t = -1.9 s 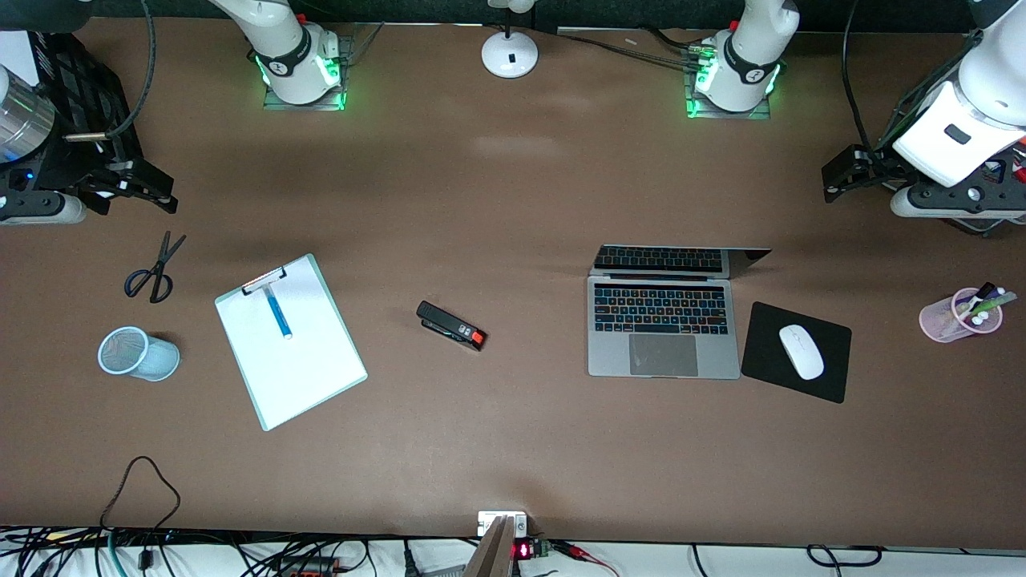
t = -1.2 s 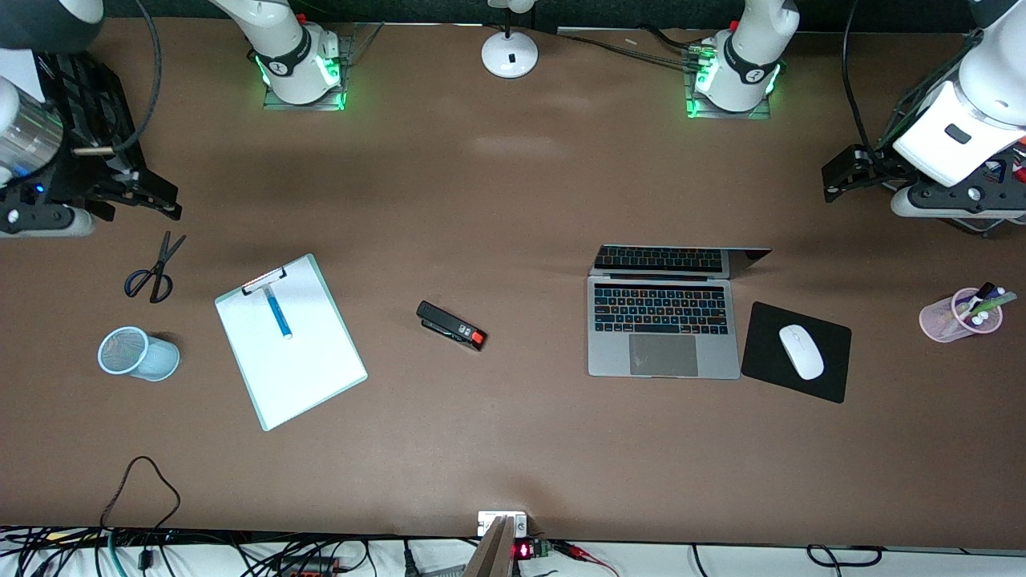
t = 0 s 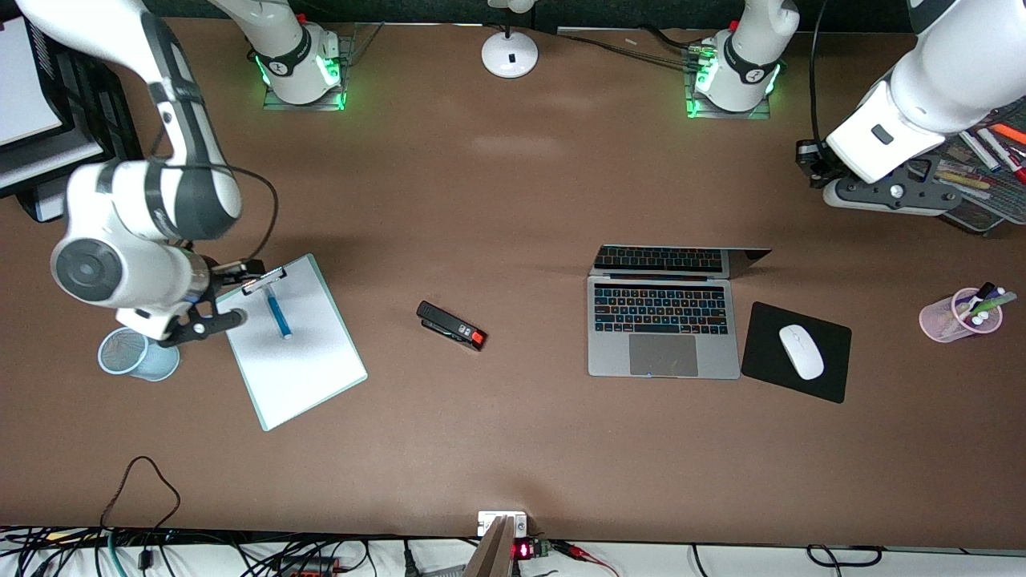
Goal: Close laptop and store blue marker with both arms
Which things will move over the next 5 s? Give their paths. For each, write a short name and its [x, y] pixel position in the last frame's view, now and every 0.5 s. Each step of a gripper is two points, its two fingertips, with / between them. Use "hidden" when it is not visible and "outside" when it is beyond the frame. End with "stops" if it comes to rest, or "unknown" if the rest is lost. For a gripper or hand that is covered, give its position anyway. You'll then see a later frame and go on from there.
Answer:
blue marker: [277, 311] [277, 311] [277, 311] [277, 311] [277, 311] hidden hidden hidden hidden hidden [221, 312]
robot's left gripper: [809, 183]/[815, 183] [773, 192]/[774, 192] [721, 211]/[721, 211] [687, 223]/[688, 223] [682, 234]/[683, 234] [680, 242]/[681, 242] [677, 247]/[678, 247] [674, 259]/[675, 259] [670, 275]/[670, 275] [671, 282]/[671, 282] [672, 296]/[672, 296]
robot's right gripper: [207, 289]/[255, 275] [244, 307]/[288, 292] [239, 326]/[276, 307] [245, 331]/[278, 312] [255, 332]/[282, 316] [264, 330]/[288, 316] [270, 328]/[288, 317] [275, 326]/[287, 319] [278, 325]/[285, 321] [261, 332]/[269, 327] [221, 320]/[228, 313]

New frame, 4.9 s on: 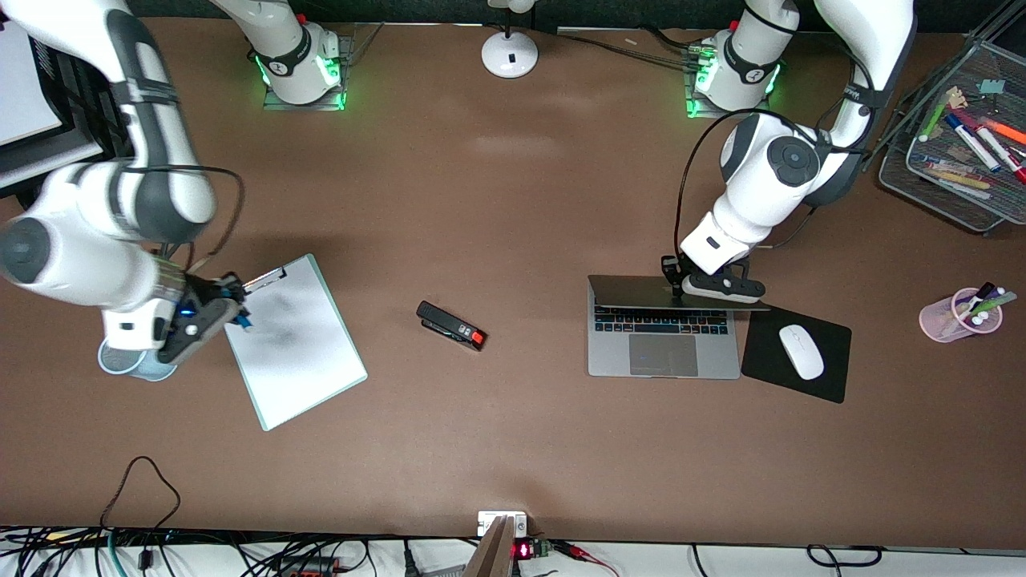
blue marker: [237, 313] [177, 311] [144, 319] [112, 327] [85, 334] [100, 339] [114, 343] [125, 349] [134, 356] stops
robot's left gripper: [673, 292]/[673, 292] [669, 303]/[670, 303] [675, 323]/[675, 323] [672, 339]/[672, 339] [671, 347]/[672, 348] [668, 352]/[668, 352] [667, 354]/[667, 354] [668, 357]/[668, 357] [682, 347]/[683, 347] [699, 316]/[699, 316] [709, 276]/[742, 279]
robot's right gripper: [237, 319]/[244, 313] [181, 316]/[186, 307] [113, 311]/[117, 301] [95, 324]/[100, 315] [102, 340]/[108, 332] [124, 346]/[129, 338] [127, 347]/[133, 338] [106, 358]/[130, 324] [79, 363]/[111, 317] [72, 343]/[102, 292] [104, 309]/[136, 263]

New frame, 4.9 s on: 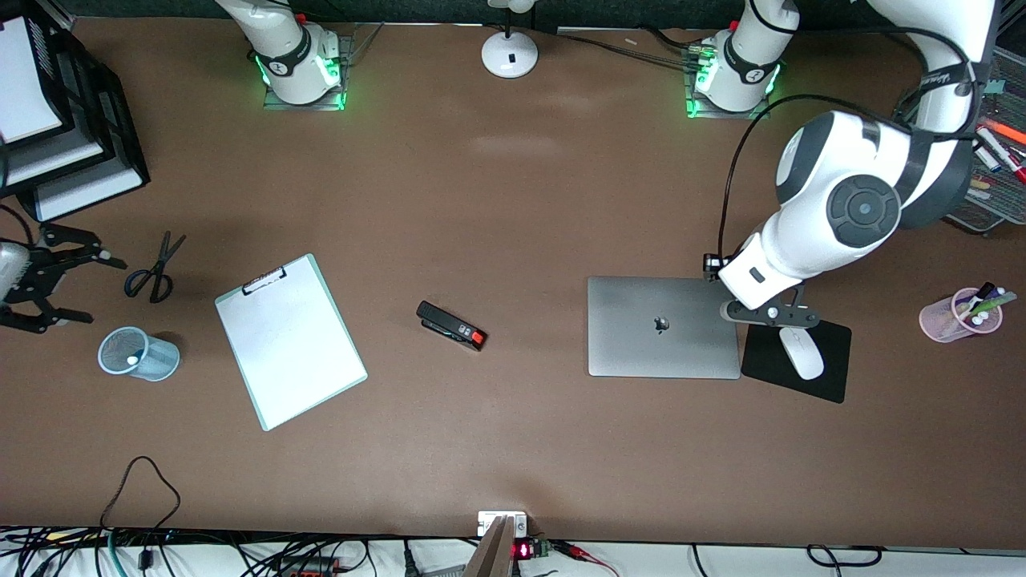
robot's left gripper: [710, 280]/[733, 282] [709, 261]/[764, 267] [747, 233]/[807, 244] [843, 207]/[910, 216] stops
robot's right gripper: [95, 317]/[126, 268] [103, 267]/[144, 232] [115, 206]/[172, 191] [123, 177]/[182, 180] [132, 173]/[191, 177] [116, 166]/[177, 171] [110, 163]/[172, 168] [94, 170]/[158, 179] stops

